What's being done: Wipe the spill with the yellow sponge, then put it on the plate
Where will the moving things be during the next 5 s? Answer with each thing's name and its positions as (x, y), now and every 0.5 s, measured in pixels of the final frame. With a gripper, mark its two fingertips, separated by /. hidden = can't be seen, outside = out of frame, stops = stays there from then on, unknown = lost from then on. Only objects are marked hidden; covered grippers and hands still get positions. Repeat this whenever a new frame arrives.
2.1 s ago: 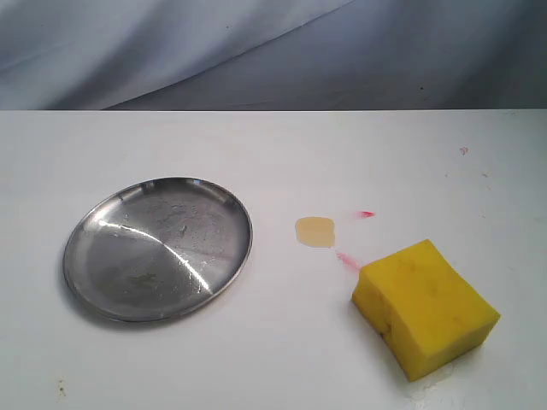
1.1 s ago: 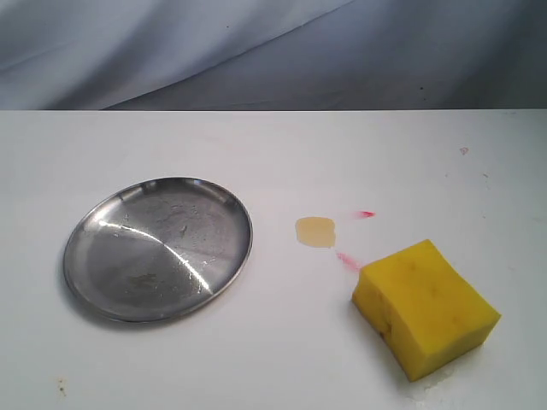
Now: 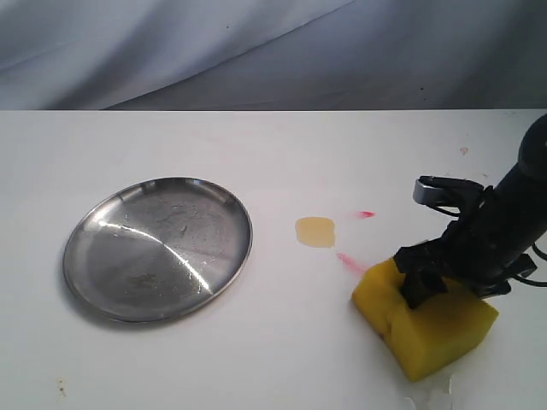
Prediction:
yellow sponge: (425, 311) (410, 223) (332, 194) (307, 211) (315, 240) (345, 237) (380, 226) (336, 250) (364, 276) (399, 240) (378, 229)
robot's right gripper: (407, 305)/(453, 305) (409, 235)/(428, 235) (323, 174)/(337, 174) (302, 204)/(314, 204) (307, 235)/(319, 234) (365, 263)/(377, 261) (377, 223)/(388, 222) (314, 228)/(323, 226) (361, 287)/(371, 284) (418, 228)/(429, 228) (314, 215)/(323, 212)

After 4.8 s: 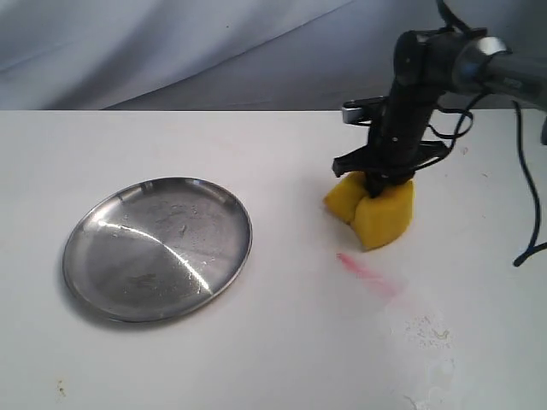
yellow sponge: (372, 207) (388, 263) (411, 242) (368, 229) (299, 186) (221, 166) (144, 192) (135, 218) (131, 232) stops
robot's right gripper: (369, 202)/(378, 200) (339, 265)/(348, 261) (441, 230)/(451, 228) (358, 213)/(366, 211) (318, 205)/(328, 201) (176, 158)/(189, 157) (136, 186)/(151, 185) (115, 198)/(169, 200) (201, 181)/(201, 181) (282, 227)/(282, 227) (359, 242)/(359, 242)

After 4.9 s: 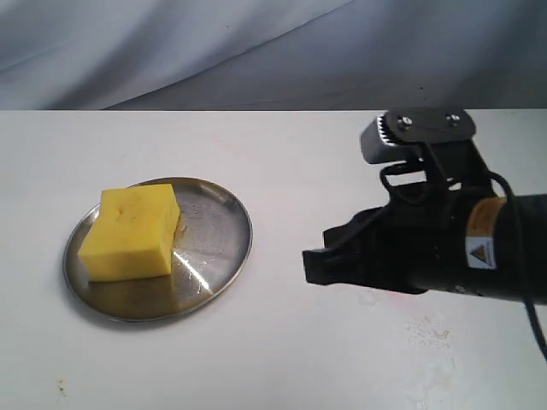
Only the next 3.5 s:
robot's right gripper: (328, 240)/(328, 240) outside outside outside stops

